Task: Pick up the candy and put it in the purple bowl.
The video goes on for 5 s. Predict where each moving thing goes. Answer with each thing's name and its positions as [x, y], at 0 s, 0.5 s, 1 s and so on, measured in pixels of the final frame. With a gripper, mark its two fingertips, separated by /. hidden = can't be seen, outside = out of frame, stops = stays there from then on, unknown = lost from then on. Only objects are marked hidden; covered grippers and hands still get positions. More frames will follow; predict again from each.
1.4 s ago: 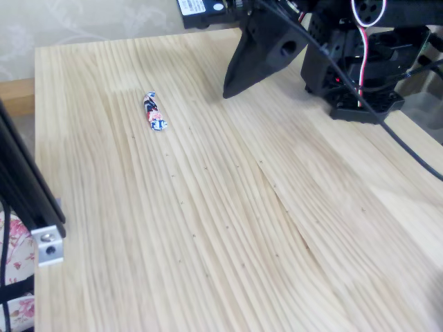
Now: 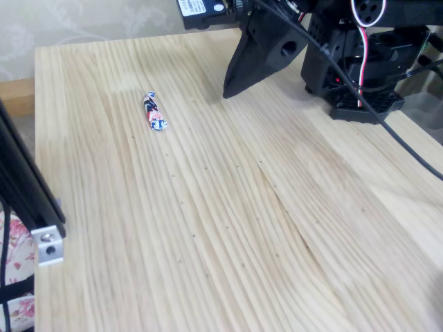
black gripper: [226, 98]/[224, 95] [223, 96]/[221, 93] [221, 94]/[219, 90] [195, 68]/[193, 64] [174, 71]/[181, 67] [155, 82]/[175, 78] [143, 91]/[171, 87] [140, 98]/[170, 93] [136, 108]/[166, 104] [136, 113]/[165, 109] [140, 115]/[166, 110]

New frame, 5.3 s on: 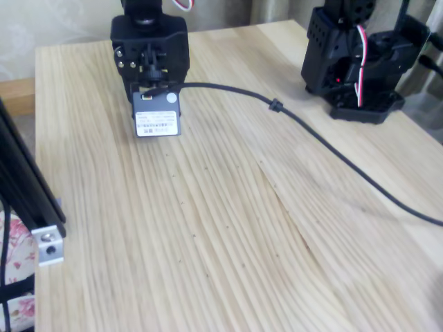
wrapped candy: hidden hidden hidden [214, 71] [306, 91] [397, 111] hidden hidden hidden hidden hidden
black gripper: [142, 116]/[166, 111] [144, 114]/[159, 111] [169, 96]/[185, 93] [194, 78]/[212, 74] [290, 94]/[306, 87] [376, 118]/[389, 108] outside outside outside outside outside

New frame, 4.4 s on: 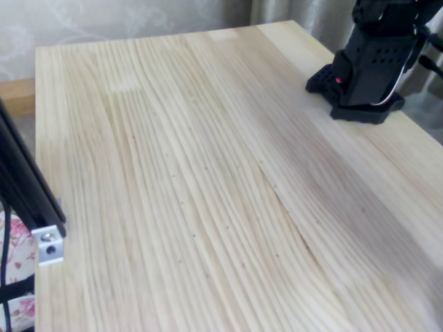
black gripper: outside outside outside outside outside [199, 89]/[197, 84] [214, 98]/[212, 94] [228, 107]/[226, 104] [228, 106]/[226, 102] stops

